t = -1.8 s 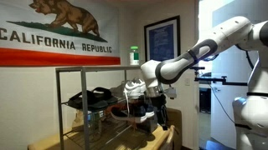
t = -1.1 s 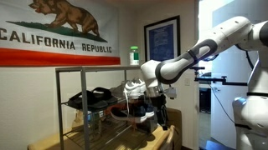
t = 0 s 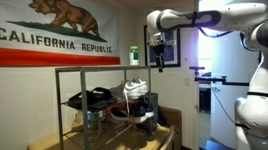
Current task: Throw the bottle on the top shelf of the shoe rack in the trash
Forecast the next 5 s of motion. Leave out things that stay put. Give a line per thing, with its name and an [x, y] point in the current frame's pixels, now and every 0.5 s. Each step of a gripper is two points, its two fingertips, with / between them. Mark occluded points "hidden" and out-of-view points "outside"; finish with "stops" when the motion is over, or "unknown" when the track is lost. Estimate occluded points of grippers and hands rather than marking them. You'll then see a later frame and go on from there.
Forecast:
gripper: [162, 68]/[160, 72] [161, 67]/[159, 71] [162, 58]/[158, 62] [156, 55]/[151, 58] [146, 50]/[142, 52] [146, 46]/[141, 47] [145, 48]/[141, 49] [142, 49]/[137, 50] [139, 48]/[135, 49] stops

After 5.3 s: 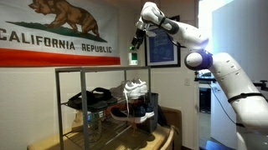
white bottle with green cap: [133, 56] [132, 56] [132, 56] [132, 56] [132, 56] [132, 56] [135, 55] [141, 51] [147, 48] [151, 51] [155, 55]
gripper: [137, 49]/[133, 50] [136, 49]/[132, 50] [136, 49]/[132, 50] [137, 49]/[132, 50] [135, 50]/[131, 51] [134, 50]/[131, 51] [133, 49]/[131, 51] [136, 45]/[134, 47] [146, 39]/[144, 41] [156, 41]/[154, 43] [158, 48]/[155, 49]

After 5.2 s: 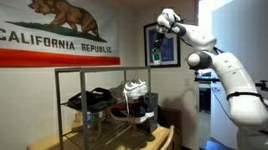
white bottle with green cap: [156, 57] [156, 64] [154, 69] [150, 74] [146, 76] [143, 75] [141, 73] [142, 75] [143, 76] [144, 78] [145, 80]
gripper: [158, 50]/[155, 51] [156, 57]/[154, 58] [154, 62]/[152, 63] [149, 67]/[148, 69] [145, 69]/[144, 71] [144, 68]/[141, 69] [144, 67]/[141, 67] [146, 68]/[143, 68] [146, 71]/[143, 70] [147, 73]/[144, 72] [149, 74]/[145, 74]

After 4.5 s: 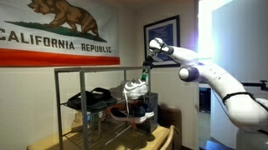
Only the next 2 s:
white bottle with green cap: [144, 78] [145, 80] [148, 84] [152, 90] [152, 90]

